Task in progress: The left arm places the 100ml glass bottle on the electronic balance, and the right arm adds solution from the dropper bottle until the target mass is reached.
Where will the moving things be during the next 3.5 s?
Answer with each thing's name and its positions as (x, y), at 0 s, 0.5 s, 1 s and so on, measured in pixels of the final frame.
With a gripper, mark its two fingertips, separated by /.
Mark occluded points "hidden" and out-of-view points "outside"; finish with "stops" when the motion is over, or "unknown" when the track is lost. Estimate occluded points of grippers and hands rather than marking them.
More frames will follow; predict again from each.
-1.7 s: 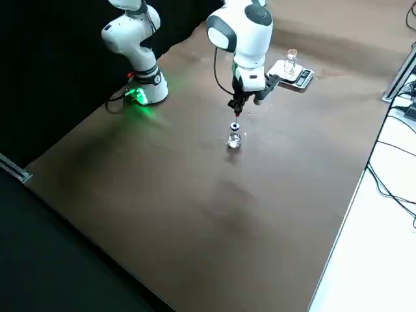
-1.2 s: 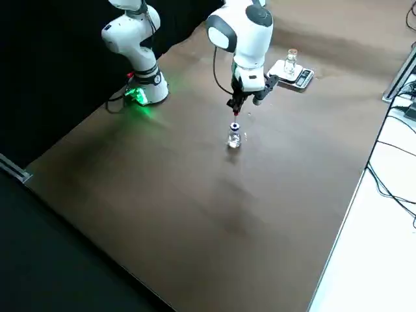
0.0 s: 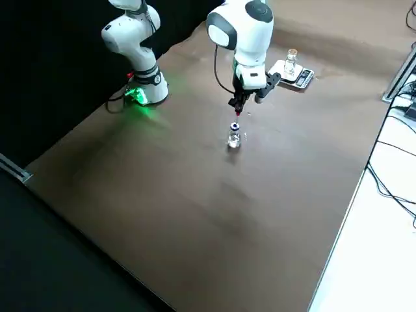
glass dropper with red bulb: (237, 118) (237, 118) (237, 119) (236, 122) (235, 126) stops
robot's right gripper: (238, 111)/(239, 110) (238, 111)/(239, 110) (238, 113)/(239, 112) (237, 117)/(238, 115) (234, 119)/(243, 108) (245, 88)/(258, 73) (244, 48)/(258, 33) (245, 47)/(258, 31)

